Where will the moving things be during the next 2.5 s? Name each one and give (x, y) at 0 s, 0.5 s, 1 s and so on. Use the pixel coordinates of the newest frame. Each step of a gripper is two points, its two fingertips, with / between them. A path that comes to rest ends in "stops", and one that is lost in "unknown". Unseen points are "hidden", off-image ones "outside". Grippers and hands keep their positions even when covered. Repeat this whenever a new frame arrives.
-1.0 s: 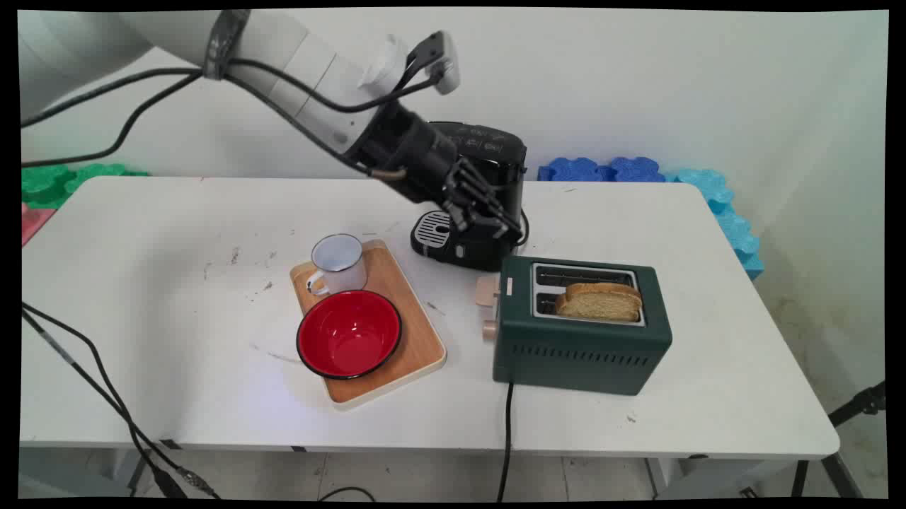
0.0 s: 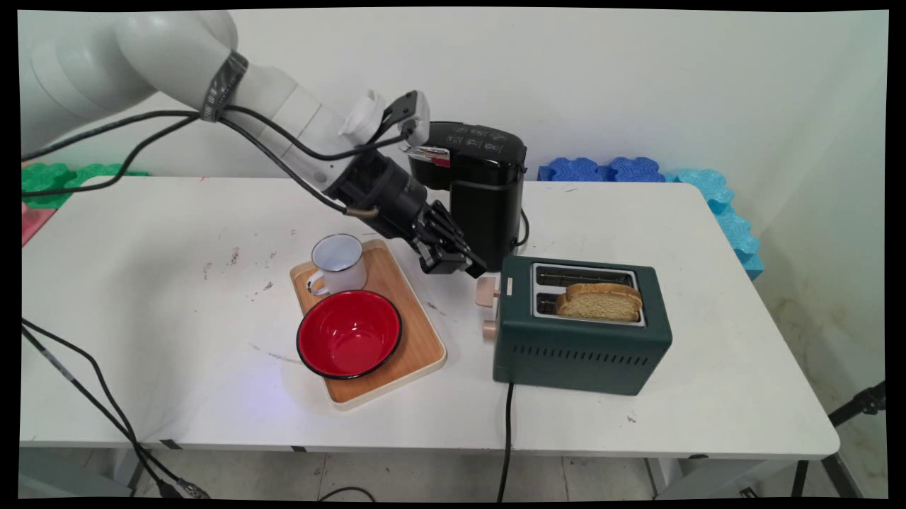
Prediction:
robot gripper: (480, 273)/(484, 267) (482, 282)/(486, 276) (485, 291)/(489, 285) (486, 298)/(490, 293) (483, 305)/(488, 299) (483, 307)/(487, 301)

